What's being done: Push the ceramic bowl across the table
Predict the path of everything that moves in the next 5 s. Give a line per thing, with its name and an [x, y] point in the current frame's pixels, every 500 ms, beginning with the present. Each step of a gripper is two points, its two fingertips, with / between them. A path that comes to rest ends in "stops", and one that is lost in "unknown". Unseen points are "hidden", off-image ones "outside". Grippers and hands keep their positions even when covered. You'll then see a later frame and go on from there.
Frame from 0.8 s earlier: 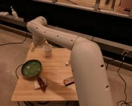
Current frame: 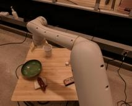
robot's right gripper: [48, 48]/[35, 52] [48, 48]/[35, 52] [48, 48]/[35, 52] [48, 48]/[35, 52] [45, 53]/[31, 57] [40, 62]/[33, 64] [39, 62]/[33, 64] stops

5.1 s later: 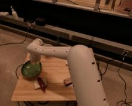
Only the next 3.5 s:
green ceramic bowl: [32, 69] [32, 69] [33, 69] [37, 69] [44, 70] [52, 71] [60, 74] [66, 79]
black labeled eraser: [71, 81] [71, 81] [71, 81] [71, 81] [71, 81] [71, 81] [72, 81] [77, 86]
robot's right gripper: [39, 64]/[33, 65] [39, 66]/[32, 68] [42, 69]/[36, 71] [48, 70]/[42, 71] [55, 70]/[49, 71] [63, 74]/[57, 73] [71, 78]/[65, 76] [76, 85]/[70, 83]

